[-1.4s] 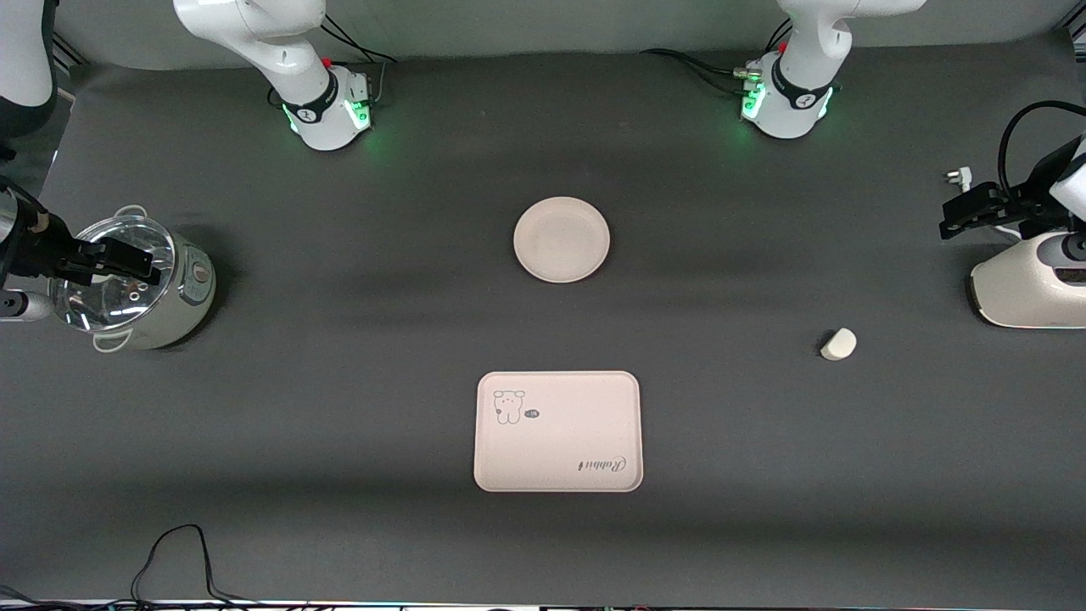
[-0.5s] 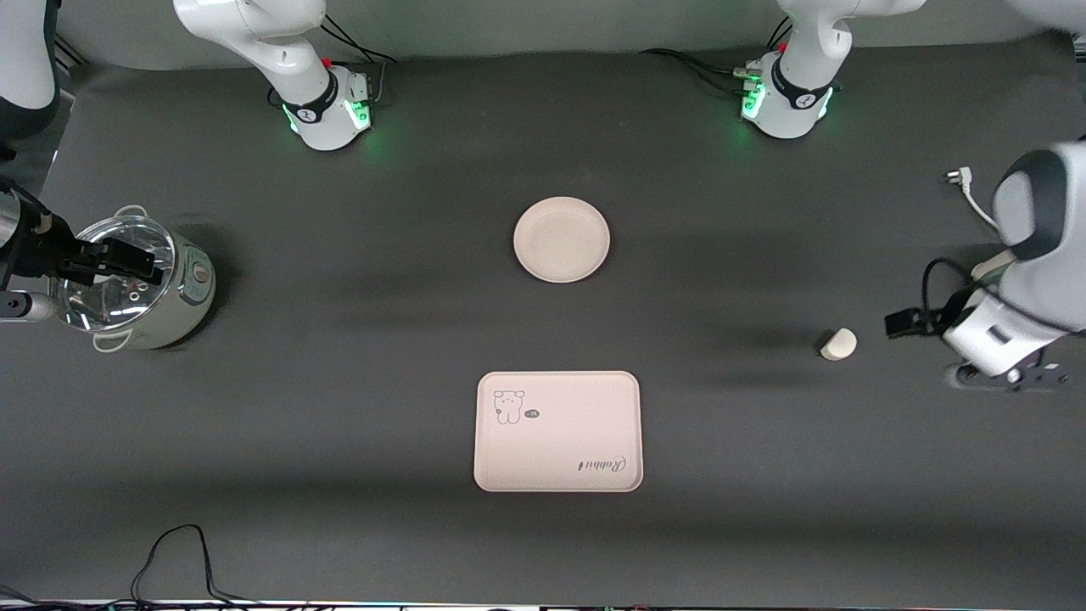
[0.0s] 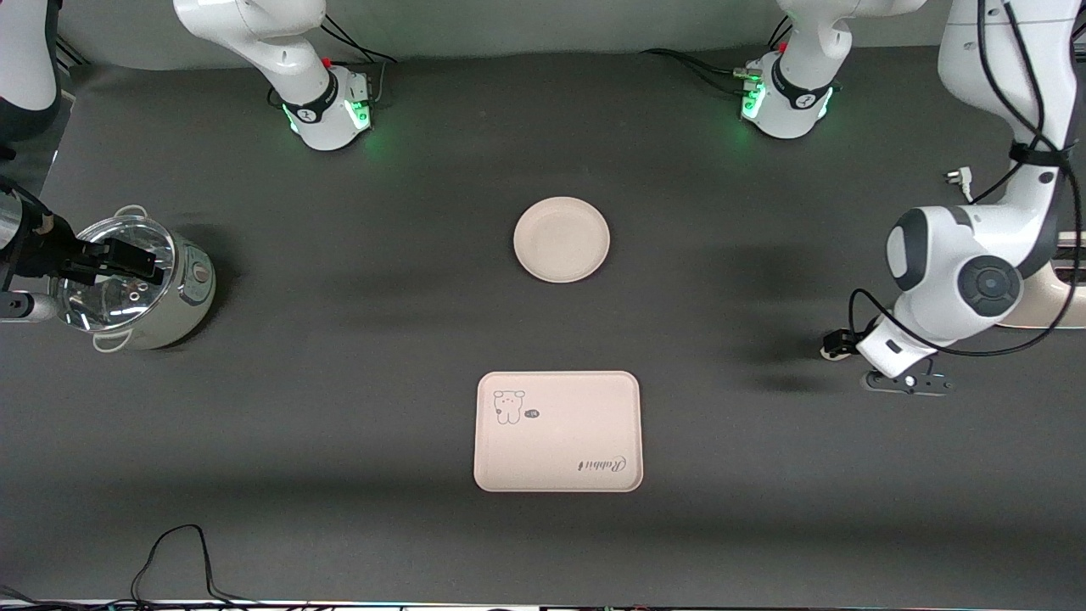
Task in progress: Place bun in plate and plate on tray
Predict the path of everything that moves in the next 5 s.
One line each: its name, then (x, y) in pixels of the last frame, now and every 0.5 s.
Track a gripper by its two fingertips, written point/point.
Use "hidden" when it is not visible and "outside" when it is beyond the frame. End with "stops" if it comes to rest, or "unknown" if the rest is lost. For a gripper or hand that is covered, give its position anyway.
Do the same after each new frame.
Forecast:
small white bun: (838, 345) (820, 340) (802, 335) (786, 331) hidden hidden hidden hidden hidden hidden hidden
robot's left gripper: (833, 353)/(884, 356) (813, 341)/(858, 345) (824, 341)/(838, 342) (763, 314)/(768, 314) (636, 249)/(641, 249) (583, 235)/(587, 235) (574, 236)/(581, 234) (561, 241)/(598, 233) (557, 241)/(599, 233) (554, 244)/(597, 236) (599, 293)/(648, 290)
robot's right gripper: (96, 278)/(158, 278) (97, 278)/(159, 278) (99, 278)/(160, 277) (99, 278)/(160, 277) (99, 278)/(160, 277) (99, 278)/(160, 277) (101, 278)/(162, 277) (102, 278)/(163, 277) (102, 277)/(163, 277) (102, 277)/(163, 277) (121, 275)/(183, 272)

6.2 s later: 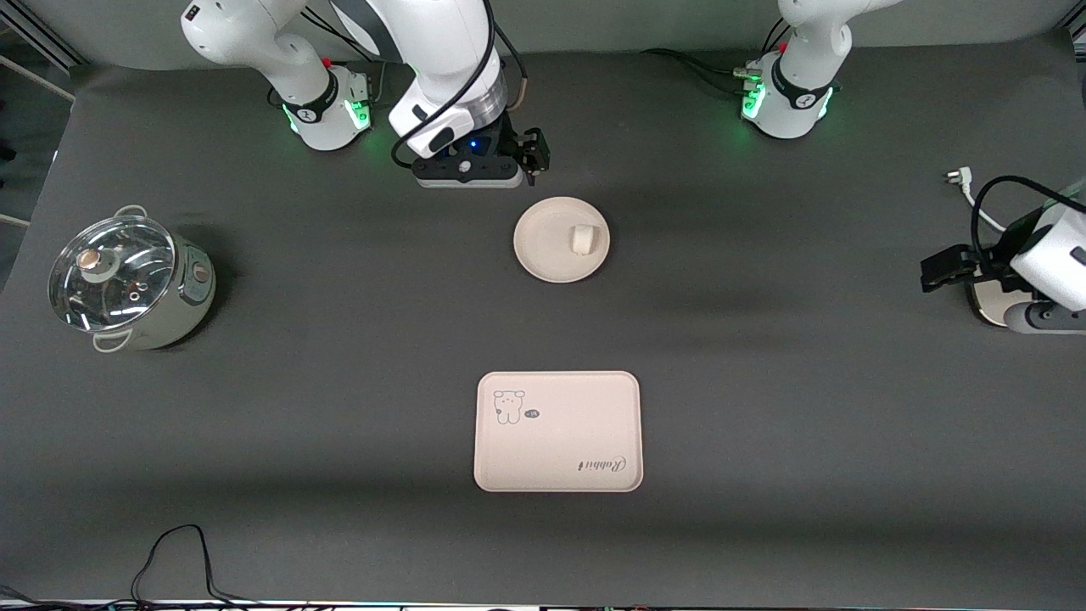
small white bun: (584, 239) (584, 239) (584, 239) (584, 239) (584, 239) (584, 240) (587, 238) (590, 235) (589, 252) (592, 302) (601, 398)
round beige plate: (562, 239) (562, 239) (562, 239) (562, 239) (562, 239) (562, 240) (565, 238) (568, 233) (565, 251) (566, 301) (573, 398)
robot's left gripper: (927, 285)/(1000, 285) (925, 260)/(999, 261) (932, 246)/(1006, 248) (945, 250)/(1020, 253) stops
robot's right gripper: (472, 181)/(530, 181) (486, 216)/(536, 211) (484, 245)/(526, 240) (496, 255)/(535, 250) (497, 250)/(536, 246) (510, 247)/(525, 246) (519, 244)/(521, 244) (522, 222)/(525, 222) (519, 213)/(521, 213) (517, 310)/(519, 310) (513, 403)/(516, 403)

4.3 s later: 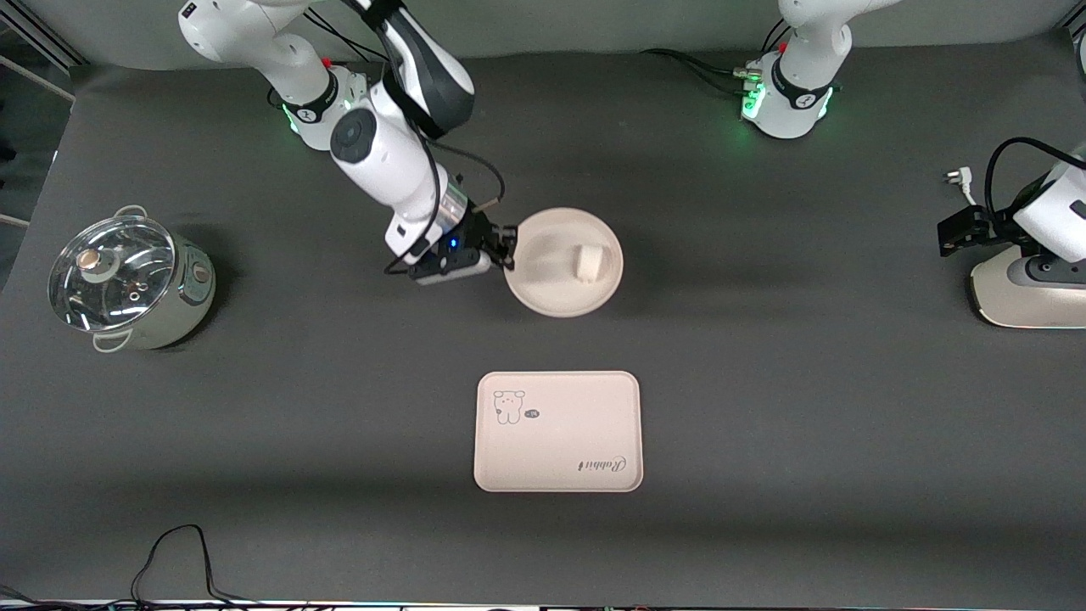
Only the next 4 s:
small white bun: (589, 263) (598, 362) (598, 405) (594, 418) (590, 431) stops
round beige plate: (563, 261) (571, 361) (571, 405) (568, 417) (565, 428) stops
robot's right gripper: (509, 270)/(511, 269) (517, 374)/(519, 374) (510, 425)/(513, 425) (515, 432)/(517, 432) (512, 428)/(520, 429) (494, 420)/(533, 421) (397, 373)/(451, 369) (190, 282)/(251, 278) (100, 273)/(166, 268)

